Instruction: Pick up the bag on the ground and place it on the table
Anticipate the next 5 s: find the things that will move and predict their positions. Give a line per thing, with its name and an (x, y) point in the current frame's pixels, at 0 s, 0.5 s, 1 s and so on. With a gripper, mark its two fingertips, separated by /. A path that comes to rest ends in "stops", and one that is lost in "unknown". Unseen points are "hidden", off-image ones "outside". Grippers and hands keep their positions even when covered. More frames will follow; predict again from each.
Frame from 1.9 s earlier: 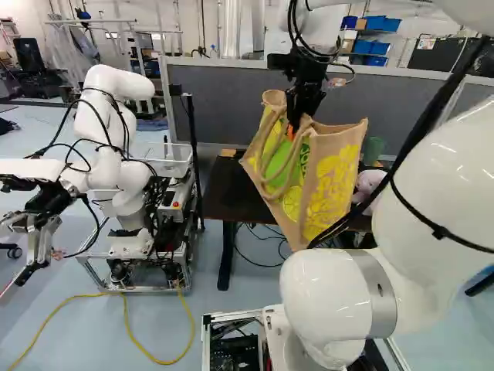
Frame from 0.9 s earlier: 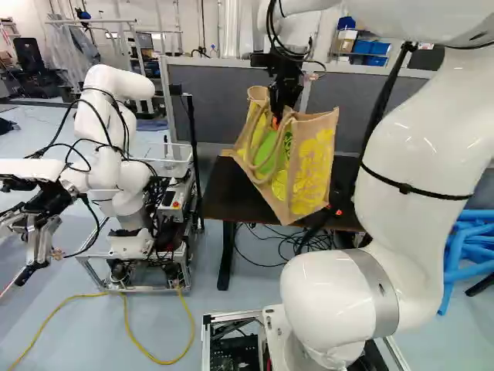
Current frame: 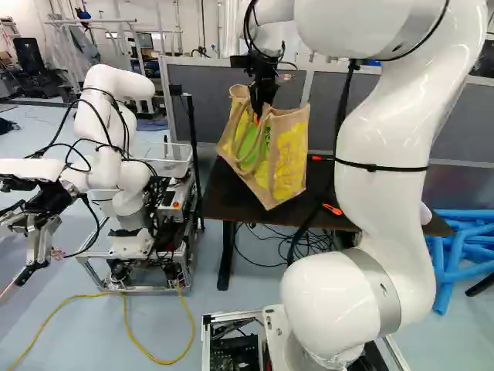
burlap tote bag with yellow and green print: (266, 147) (259, 153) (254, 156) (250, 160) (250, 162) stops
right gripper: (255, 124)/(259, 124) (249, 129)/(252, 129) (243, 134)/(247, 134) (238, 138)/(244, 137) (233, 137)/(250, 137) (227, 137)/(255, 136) (226, 135)/(257, 133) (227, 131)/(257, 129) (229, 125)/(258, 122) (229, 118)/(260, 116) (230, 116)/(261, 113)

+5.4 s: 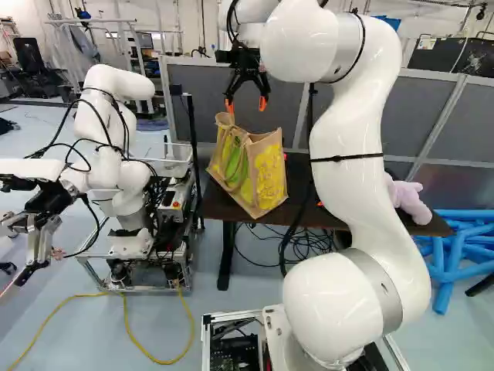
burlap tote bag with yellow and green print: (249, 165) (250, 160) (250, 152) (250, 146) (249, 141) (249, 139) stops
right gripper: (230, 114)/(262, 111) (230, 114)/(262, 111) (230, 114)/(262, 111) (230, 114)/(262, 111) (230, 114)/(262, 111) (230, 114)/(262, 111) (230, 114)/(262, 111) (230, 115)/(262, 112) (231, 118)/(262, 115) (232, 123)/(264, 121) (234, 128)/(265, 126)
left gripper: (0, 267)/(0, 298) (0, 250)/(28, 273) (0, 226)/(58, 240) (20, 204)/(82, 212) (35, 190)/(96, 195) (46, 181)/(104, 186) (58, 172)/(113, 177) stops

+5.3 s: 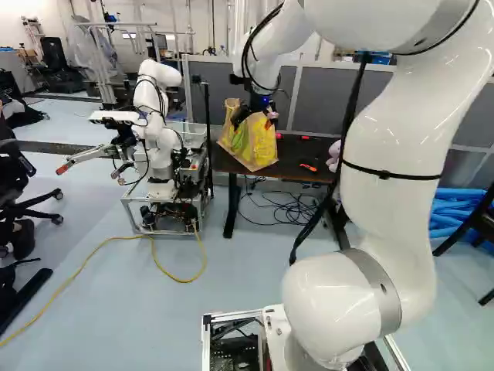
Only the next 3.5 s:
right gripper: (235, 131)/(266, 129) (243, 137)/(273, 136) (251, 143)/(279, 142) (261, 148)/(287, 148) (271, 153)/(296, 154) (282, 158)/(308, 158) (287, 161)/(315, 162) (289, 162)/(316, 163)

